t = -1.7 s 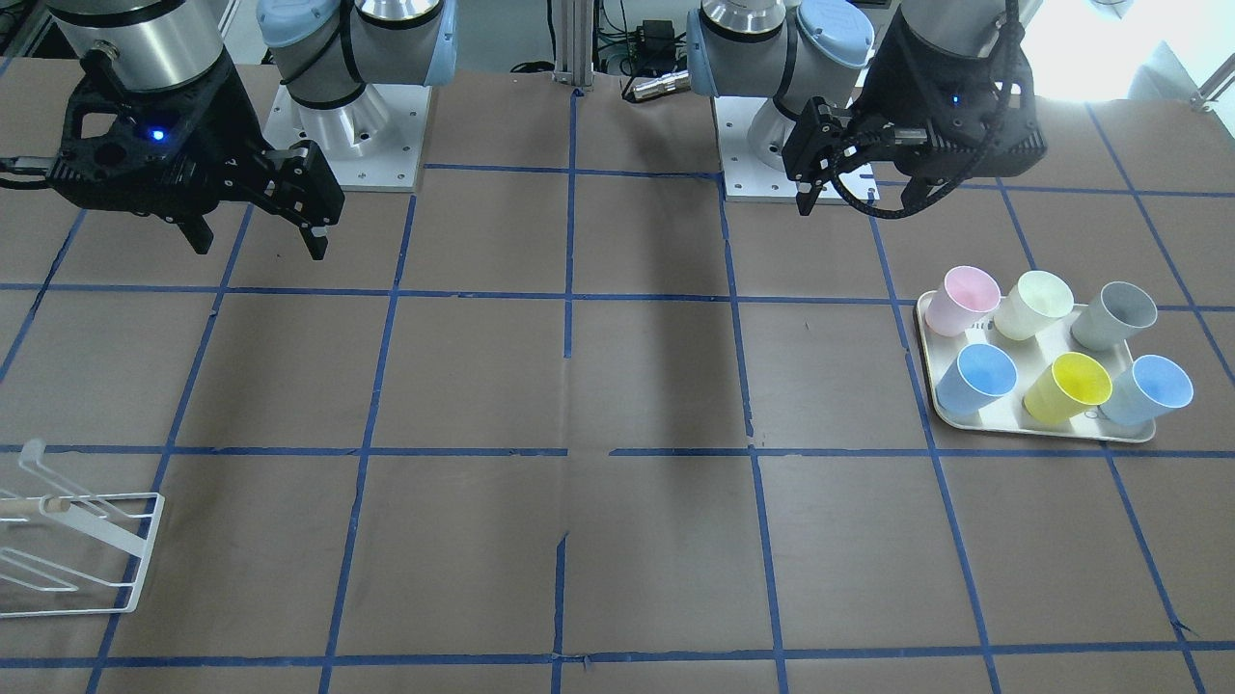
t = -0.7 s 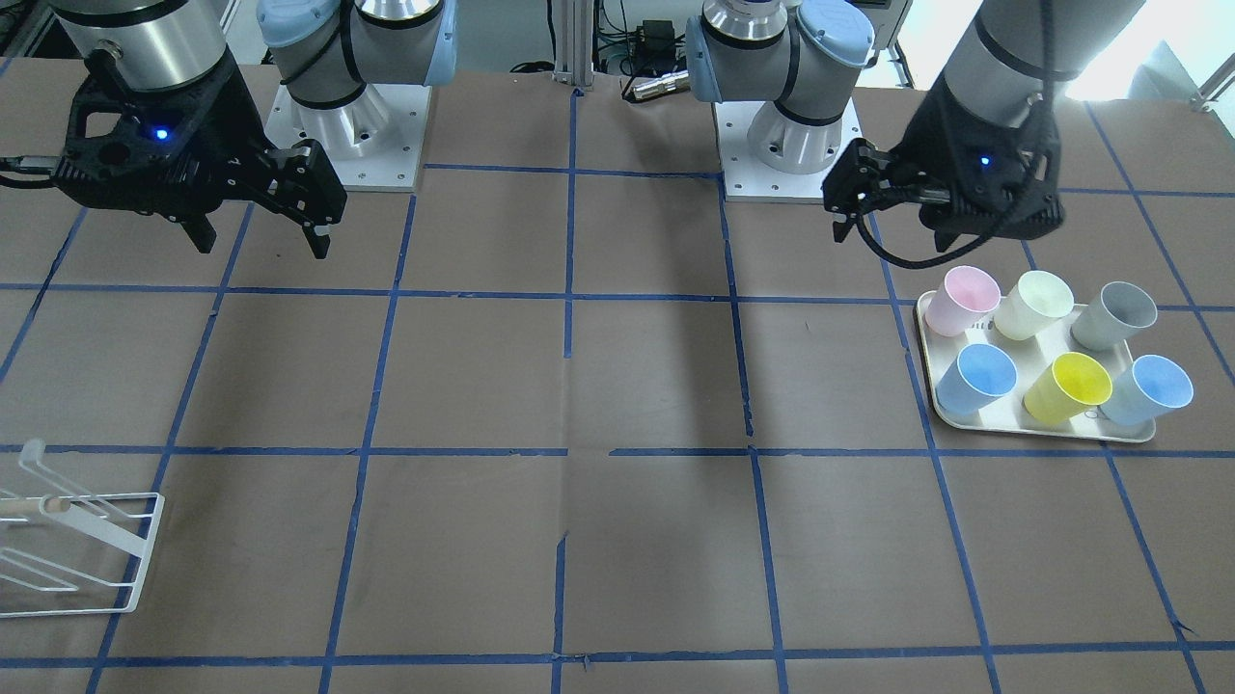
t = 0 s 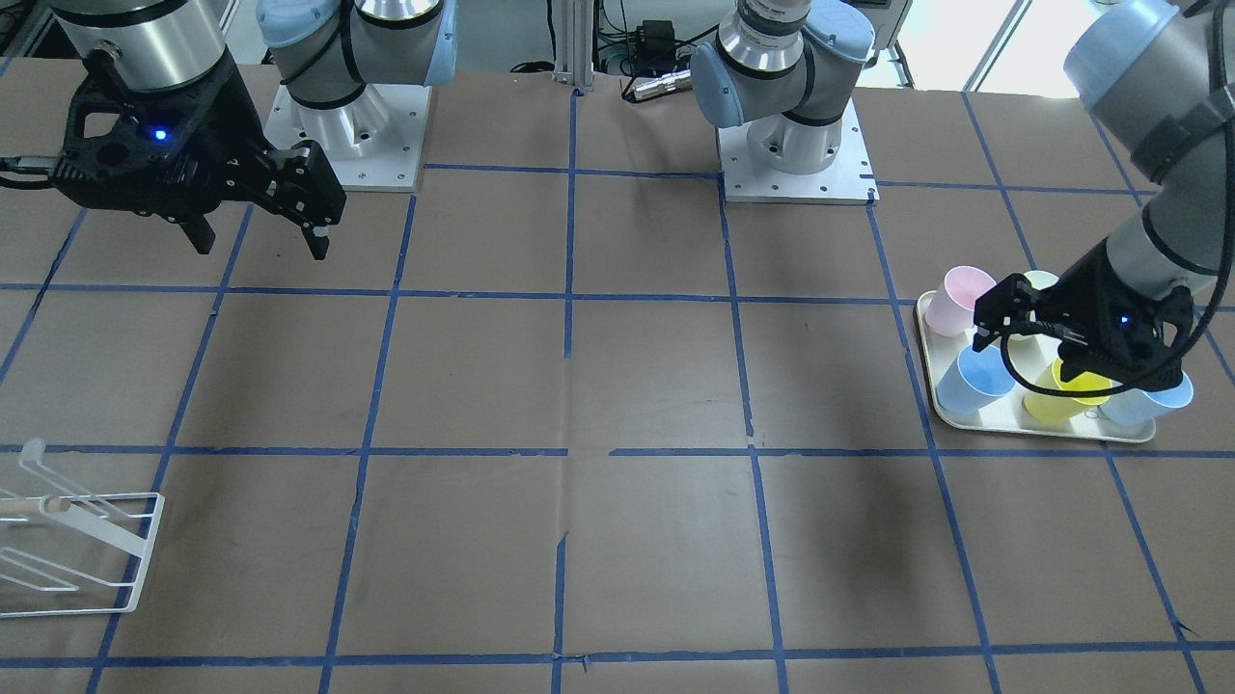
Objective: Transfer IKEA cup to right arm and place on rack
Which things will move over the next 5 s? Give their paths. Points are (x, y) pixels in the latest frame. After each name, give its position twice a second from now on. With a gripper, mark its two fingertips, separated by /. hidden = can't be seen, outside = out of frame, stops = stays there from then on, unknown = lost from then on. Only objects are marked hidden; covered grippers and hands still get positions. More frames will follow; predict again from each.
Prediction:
light blue cup: (976, 380) (976, 380) (976, 380) (976, 380) (976, 380) (976, 380) (983, 365) (984, 342) (850, 284) (717, 226) (583, 168)
robot's left gripper: (1058, 374)/(978, 347) (1069, 412)/(999, 377) (1052, 407)/(989, 369) (1040, 409)/(979, 370) (1029, 409)/(977, 376) (1003, 397)/(986, 385) (1011, 391)/(1009, 390) (1026, 360)/(1025, 359) (933, 317)/(932, 316) (760, 259)/(759, 257) (608, 201)/(608, 199)
robot's right gripper: (318, 253)/(214, 248) (318, 252)/(215, 247) (318, 251)/(215, 246) (317, 252)/(213, 246) (317, 252)/(213, 246) (318, 252)/(213, 246) (317, 251)/(213, 246) (312, 251)/(207, 245) (295, 247)/(194, 241) (251, 209)/(173, 208) (271, 139)/(232, 154)

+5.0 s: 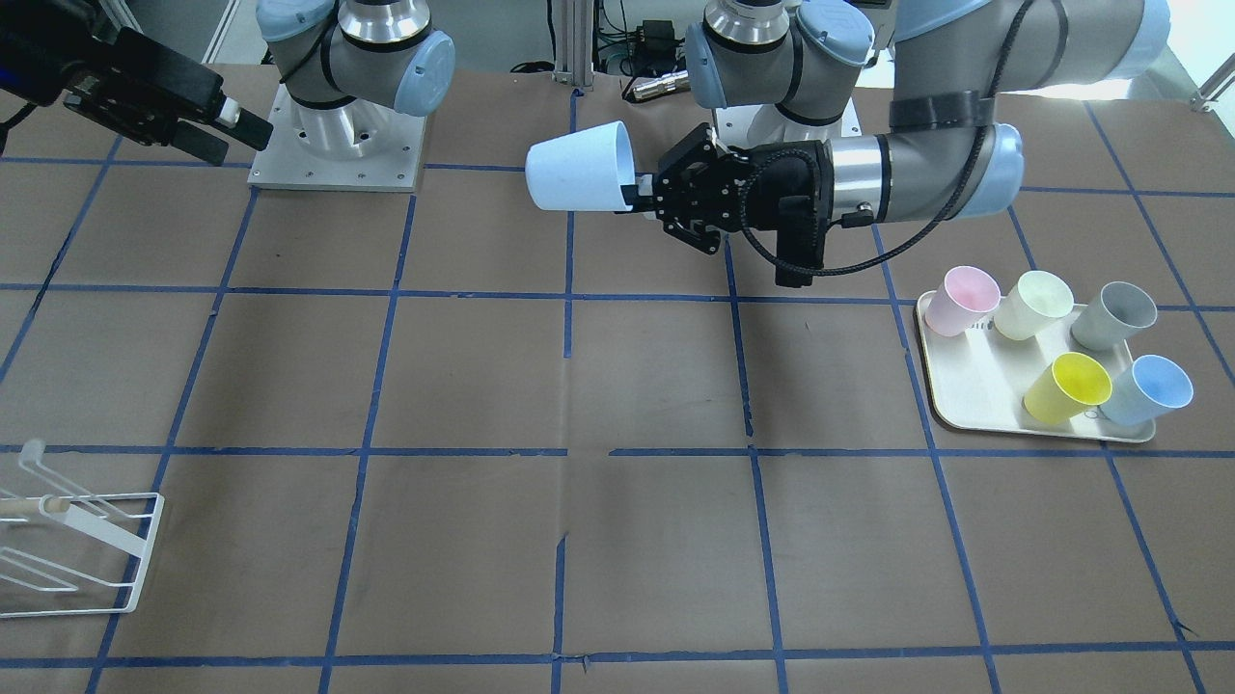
light blue cup: (583, 168) (534, 151) (486, 135) (437, 118) (434, 118) (434, 118) (435, 117) (436, 117) (438, 116) (418, 128) (389, 147)
robot's left gripper: (608, 201)/(608, 199) (511, 181)/(511, 179) (469, 161)/(469, 159) (460, 153)/(460, 151) (459, 151)/(459, 149) (459, 151)/(459, 149) (458, 151)/(459, 149) (459, 152)/(459, 150) (459, 154)/(459, 150) (458, 158)/(459, 142) (462, 159)/(465, 127)
robot's right gripper: (271, 139)/(232, 154) (314, 80)/(303, 99) (335, 45)/(333, 52) (330, 92)/(335, 66) (327, 141)/(334, 100) (347, 147)/(350, 103) (378, 140)/(373, 97) (408, 130)/(397, 88) (416, 128)/(404, 90) (420, 125)/(411, 96) (397, 145)/(391, 114)

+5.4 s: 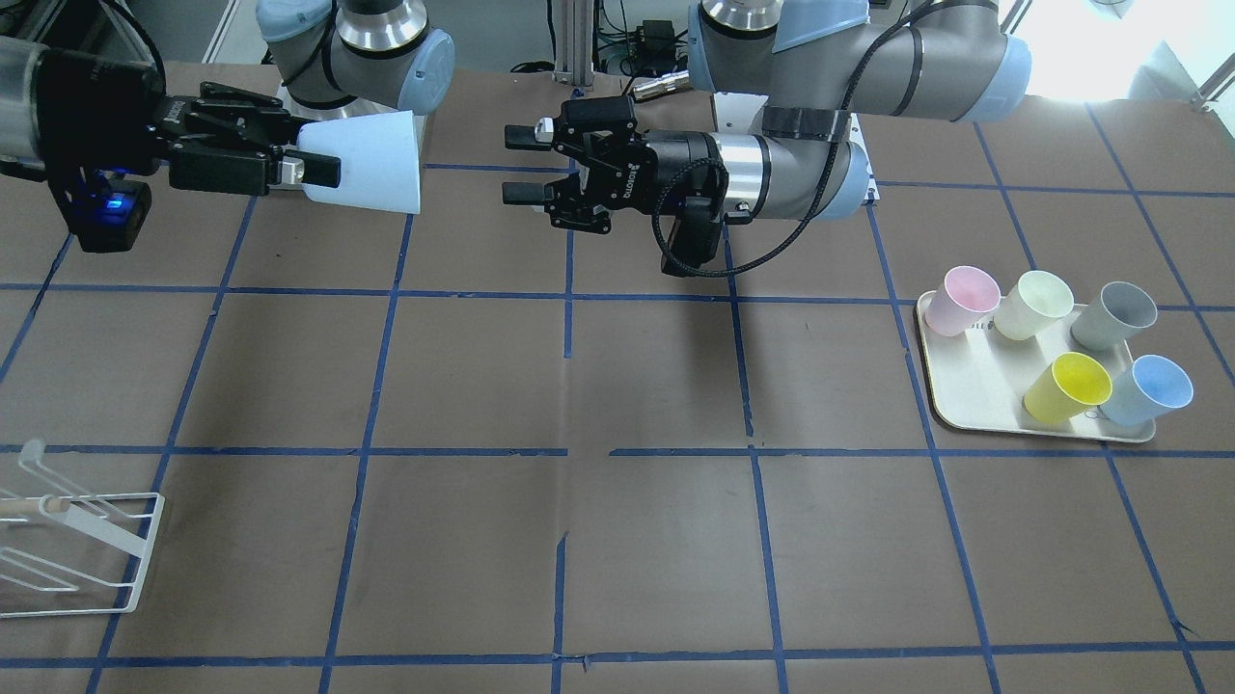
light blue cup: (365, 162) (278, 213) (191, 263) (104, 314) (26, 364) (21, 414) (24, 433) (31, 449) (49, 461) (60, 468) (60, 468)
robot's left gripper: (498, 189)/(501, 139) (563, 228)/(560, 178) (631, 261)/(617, 216) (685, 318)/(639, 285) (769, 331)/(693, 308) (804, 286)/(712, 274) (892, 261)/(795, 257) (899, 260)/(803, 253) stops
robot's right gripper: (341, 172)/(342, 141) (270, 209)/(258, 186) (186, 253)/(153, 233) (82, 300)/(30, 279) (15, 353)/outside (11, 400)/outside (7, 424)/outside (23, 436)/outside (39, 437)/outside (142, 358)/(40, 350) (349, 266)/(247, 272)

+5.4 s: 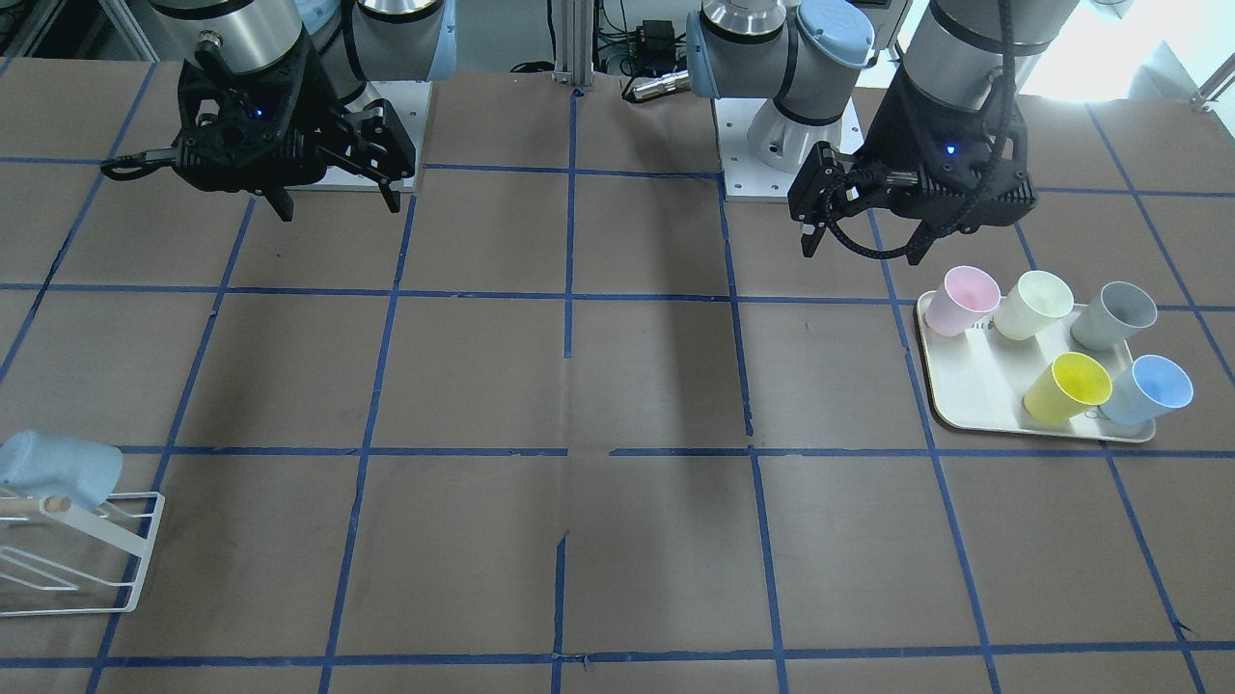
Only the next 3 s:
robot's right gripper: (391, 206)/(294, 214) (389, 212)/(291, 221) (375, 222)/(272, 231) stops

